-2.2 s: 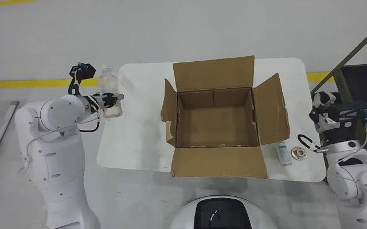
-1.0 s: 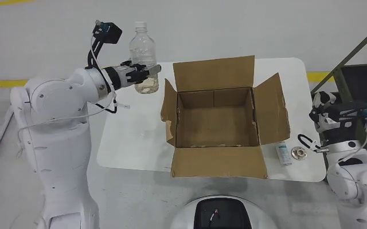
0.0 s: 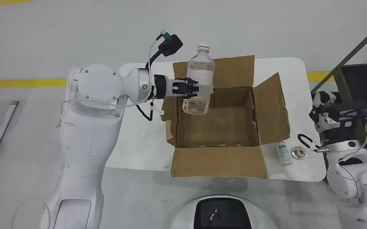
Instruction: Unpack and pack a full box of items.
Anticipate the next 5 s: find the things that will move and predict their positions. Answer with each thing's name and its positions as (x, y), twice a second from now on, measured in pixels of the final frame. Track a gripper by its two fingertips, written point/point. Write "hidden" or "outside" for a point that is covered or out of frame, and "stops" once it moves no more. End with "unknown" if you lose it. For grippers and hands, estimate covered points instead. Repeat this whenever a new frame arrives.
clear plastic water bottle: (200, 81) (215, 95) (224, 107) (222, 120) (210, 120) (202, 121) (200, 123) (203, 125) (206, 127) (208, 129) (209, 129)
robot's left gripper: (198, 89)/(215, 91) (219, 110)/(238, 109) (218, 112)/(238, 111) (215, 127)/(235, 124) (200, 127)/(220, 125) (192, 129)/(212, 126) (191, 130)/(211, 127) (190, 131)/(212, 127) (188, 123)/(222, 117) (178, 101)/(211, 90) (165, 95)/(199, 82)
robot's right gripper: (318, 92)/(319, 92) (318, 92)/(319, 92) (318, 92)/(319, 92) (318, 92)/(319, 92) (318, 92)/(319, 92) (318, 92)/(319, 92) (318, 92)/(319, 92) (318, 92)/(319, 92) (318, 92)/(318, 92) (319, 100)/(320, 100) (320, 108)/(320, 107)

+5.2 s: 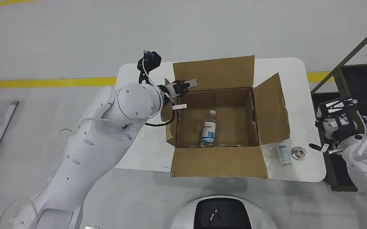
small white spray bottle: (282, 151) (282, 151) (282, 151) (282, 151) (282, 151) (282, 151) (281, 149) (287, 141) (313, 104) (300, 77) (251, 98)
robot's left gripper: (165, 95)/(199, 82) (147, 85)/(181, 73) (122, 88)/(159, 80) stops
robot's right gripper: (320, 108)/(320, 107) (319, 108)/(319, 108) (307, 128)/(307, 127) (302, 135)/(303, 135) (288, 149)/(303, 143) (276, 153)/(299, 145) (275, 155)/(292, 149) (280, 151)/(288, 149) (318, 107)/(329, 107) (287, 84)/(297, 79) (247, 107)/(255, 104)

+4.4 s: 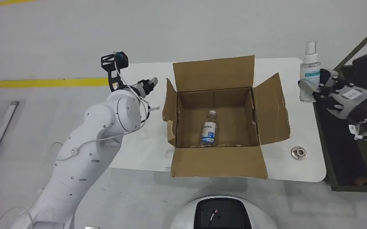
clear plastic water bottle: (209, 129) (209, 129) (209, 129) (209, 129) (208, 129) (206, 128) (198, 129) (195, 129) stops
small white spray bottle: (310, 73) (261, 94) (248, 101) (232, 116) (224, 121) (219, 125) (213, 126) (211, 127) stops
robot's right gripper: (300, 82)/(310, 78) (249, 103)/(257, 99) (246, 108)/(255, 104) (229, 124)/(237, 122) (223, 127)/(231, 126) (219, 129)/(226, 128) (210, 132)/(218, 130) (206, 131)/(223, 127) (217, 111)/(232, 108) (269, 73)/(270, 73) (338, 122)/(339, 122)

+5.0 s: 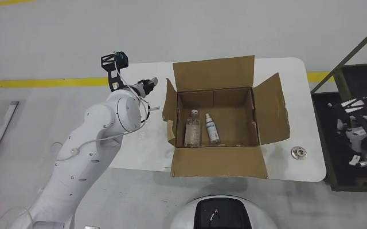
round metal flange: (299, 153) (299, 153) (299, 153) (299, 153) (299, 153) (298, 153) (298, 147) (329, 86) (263, 91) (229, 114) (228, 125)
robot's right gripper: (338, 122)/(339, 122) (326, 139)/(327, 139) (299, 157)/(315, 151) (297, 157)/(313, 152) (295, 155)/(310, 151) (295, 154)/(304, 151) (297, 147)/(303, 145) (333, 85)/(338, 86) (264, 89)/(269, 88) (227, 114)/(234, 112) (227, 123)/(233, 121)

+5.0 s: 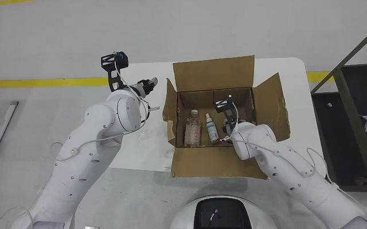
robot's left gripper: (122, 88)/(159, 80) (121, 88)/(159, 80) (122, 88)/(159, 80) (121, 88)/(159, 80) (122, 88)/(159, 80) (121, 88)/(159, 80) (122, 88)/(159, 80) (122, 88)/(159, 80) (122, 88)/(159, 80) (131, 95)/(155, 94) (175, 103)/(176, 103)
robot's right gripper: (227, 123)/(233, 121) (225, 127)/(231, 124) (218, 120)/(232, 115) (260, 72)/(260, 72) (341, 77)/(341, 77) (328, 93)/(328, 93) (290, 104)/(290, 104) (246, 109)/(246, 109) (236, 123)/(236, 123) (283, 81)/(284, 81) (290, 77)/(290, 77)

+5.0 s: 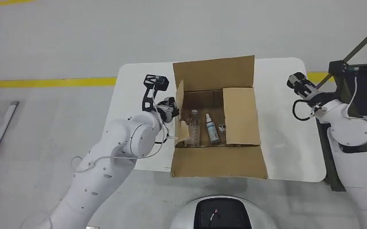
brown cardboard box: (217, 119) (217, 119) (217, 121) (218, 128) (218, 130) stops
robot's left gripper: (175, 103)/(176, 103) (193, 109)/(194, 109) (199, 113)/(199, 113) (179, 101)/(200, 108) (157, 95)/(191, 106) (161, 91)/(195, 109) (160, 107)/(186, 141) (162, 121)/(187, 157) (160, 139)/(178, 168) (170, 180)/(170, 180) (147, 179)/(147, 179)
robot's right gripper: (290, 77)/(290, 77) (265, 64)/(265, 65) (248, 63)/(248, 63) (251, 68)/(251, 68) (245, 94)/(245, 94) (246, 103)/(246, 103) stops

